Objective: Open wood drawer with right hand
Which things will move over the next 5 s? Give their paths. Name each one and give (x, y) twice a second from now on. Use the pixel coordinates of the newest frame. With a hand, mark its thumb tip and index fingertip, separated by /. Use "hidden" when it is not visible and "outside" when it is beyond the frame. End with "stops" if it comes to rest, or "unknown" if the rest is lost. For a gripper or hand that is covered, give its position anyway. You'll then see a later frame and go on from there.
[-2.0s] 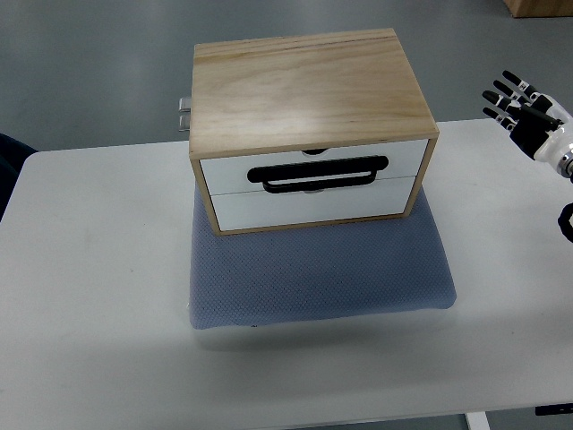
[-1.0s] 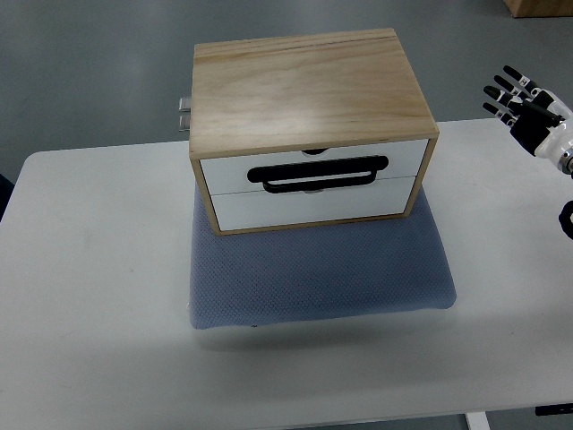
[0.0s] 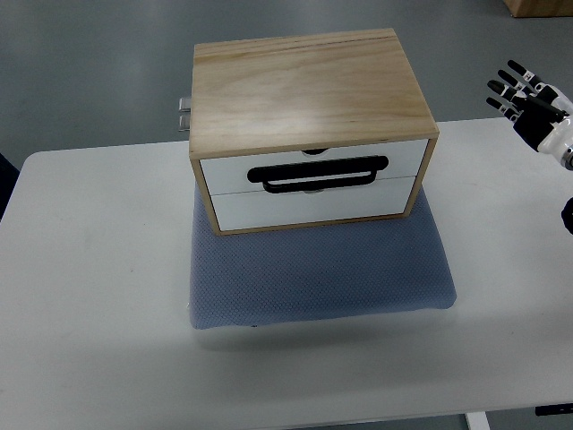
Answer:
black and white robot hand: (490, 84)/(509, 63) (501, 60)/(522, 38) (516, 25)/(539, 1) outside outside (371, 65)/(339, 0) (349, 89)/(307, 12) (323, 162)/(256, 74) (309, 202)/(244, 120) (304, 220)/(248, 148) (308, 221)/(258, 151)

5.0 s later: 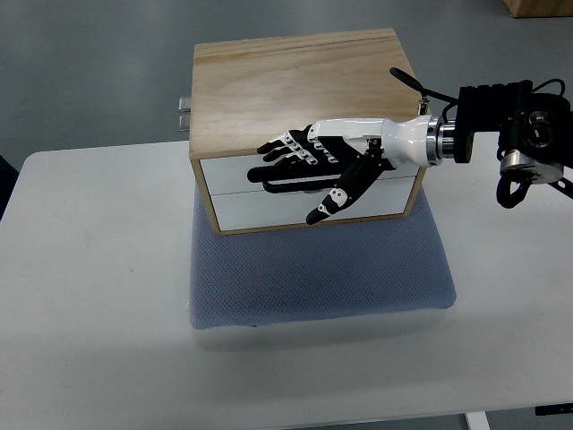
white-front wooden drawer with black handle: (314, 168) (314, 168) (314, 168) (314, 168) (315, 174) (316, 180) (317, 183) (317, 186) (319, 190) stops
black and white robot hand: (308, 221)/(258, 150) (316, 226)/(269, 159) (324, 227)/(278, 161) (331, 233)/(287, 167) (342, 247)/(289, 186) (350, 258)/(291, 199) (354, 266)/(292, 206) (358, 273)/(294, 212) (364, 284)/(296, 223) (369, 287)/(300, 225) (366, 241)/(297, 170)

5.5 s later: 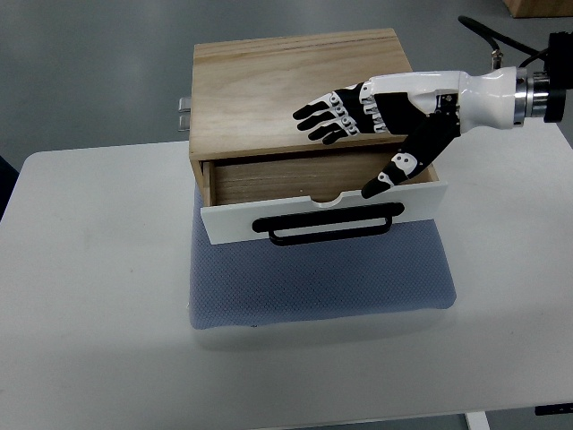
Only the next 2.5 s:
black and white robot hand: (364, 194)/(295, 116) (363, 95)/(322, 15) outside (464, 48)/(490, 14) (450, 78)/(477, 46) (440, 102)/(466, 72)

